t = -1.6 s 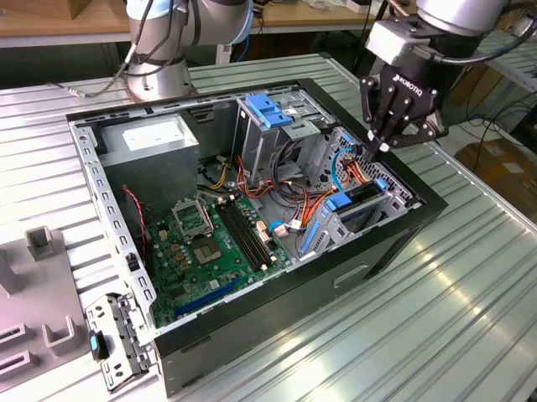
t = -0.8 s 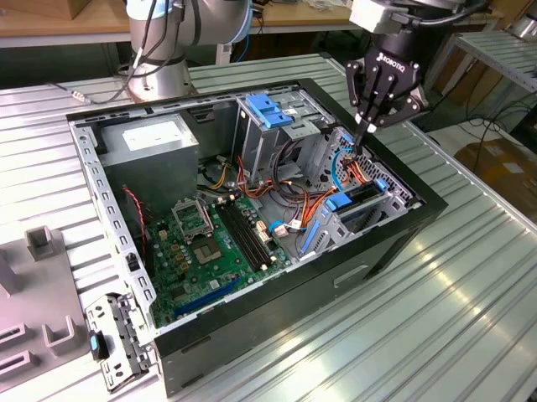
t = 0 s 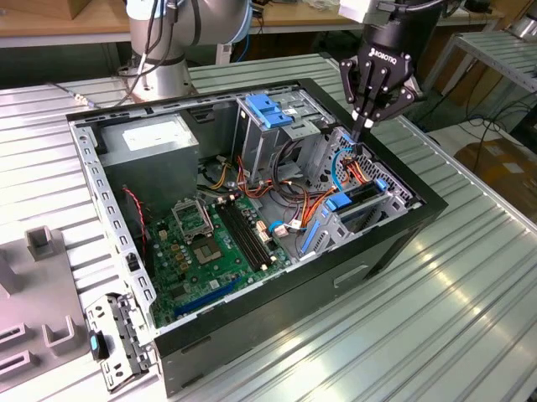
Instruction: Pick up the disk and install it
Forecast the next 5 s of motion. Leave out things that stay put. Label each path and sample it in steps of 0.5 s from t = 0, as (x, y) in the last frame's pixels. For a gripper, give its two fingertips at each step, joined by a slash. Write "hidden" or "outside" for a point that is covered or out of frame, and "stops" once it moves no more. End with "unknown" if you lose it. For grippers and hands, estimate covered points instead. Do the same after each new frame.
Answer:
gripper: (360, 138)/(360, 139) (358, 141)/(361, 143) (357, 140)/(364, 144) (357, 141)/(364, 145) (357, 142)/(365, 146) (356, 141)/(363, 145) (355, 142)/(362, 145) (355, 146)/(362, 149) (357, 150)/(361, 151) (361, 153)/(364, 154) (360, 154)/(363, 155)

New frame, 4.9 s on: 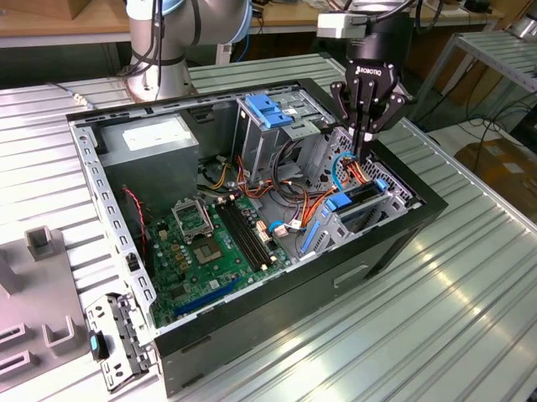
gripper: (360, 153)/(364, 155) (360, 154)/(363, 156) (357, 155)/(364, 157) (359, 158)/(362, 159) (362, 163)/(365, 165) (356, 163)/(359, 165) (358, 167)/(361, 169) (359, 170)/(362, 172) (357, 173)/(360, 175) (361, 177)/(364, 179) (362, 179)/(365, 181)

